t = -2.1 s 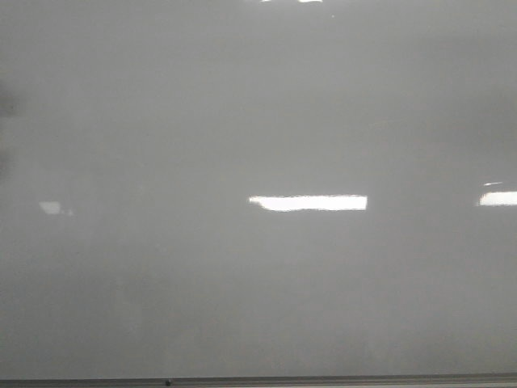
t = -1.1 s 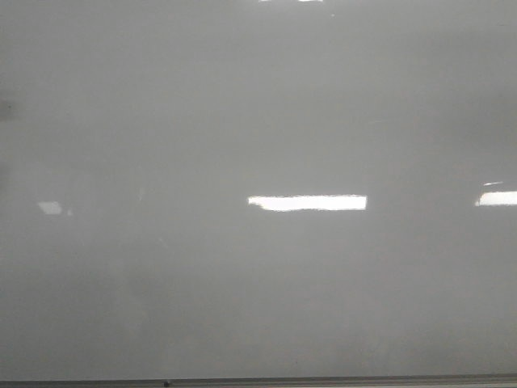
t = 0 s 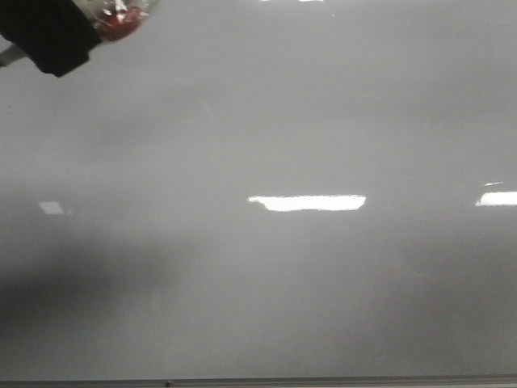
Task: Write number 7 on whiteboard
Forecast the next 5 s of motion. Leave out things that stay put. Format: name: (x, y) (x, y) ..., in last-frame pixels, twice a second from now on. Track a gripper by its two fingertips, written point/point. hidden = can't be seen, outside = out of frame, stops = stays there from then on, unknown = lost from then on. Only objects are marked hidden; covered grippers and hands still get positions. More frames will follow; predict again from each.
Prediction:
whiteboard marker with taped red piece: (111, 4) (193, 22) (228, 29) (229, 27) (285, 26) (452, 28) (339, 20) (314, 53) (348, 58) (344, 164) (349, 85)
left gripper: (73, 66)/(84, 44) (139, 95)/(157, 70) (169, 106)/(188, 80) (171, 104)/(190, 78) (145, 92)/(166, 69) outside outside outside outside outside outside
right gripper: outside (432, 44)/(400, 20) (383, 42)/(353, 19) (299, 39)/(273, 16) (344, 39)/(318, 16) (483, 30)/(470, 14) (364, 34)/(352, 16) (330, 65)/(321, 47) (366, 69)/(355, 51) (365, 171)/(350, 153) (404, 97)/(375, 72)

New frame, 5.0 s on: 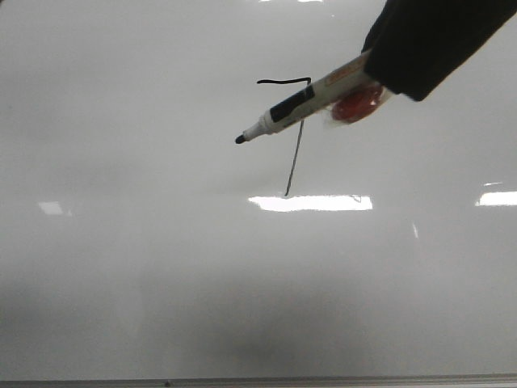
whiteboard marker with taped red piece: (349, 81) (392, 22) (394, 22) (336, 44) hidden hidden hidden hidden hidden hidden hidden
left gripper: outside (297, 86)/(325, 47) (333, 111)/(354, 74) (281, 125)/(300, 95) outside outside outside outside outside outside outside
right gripper: (406, 93)/(376, 67) (485, 37)/(452, 13) (488, 37)/(454, 14) outside outside outside outside outside outside outside outside

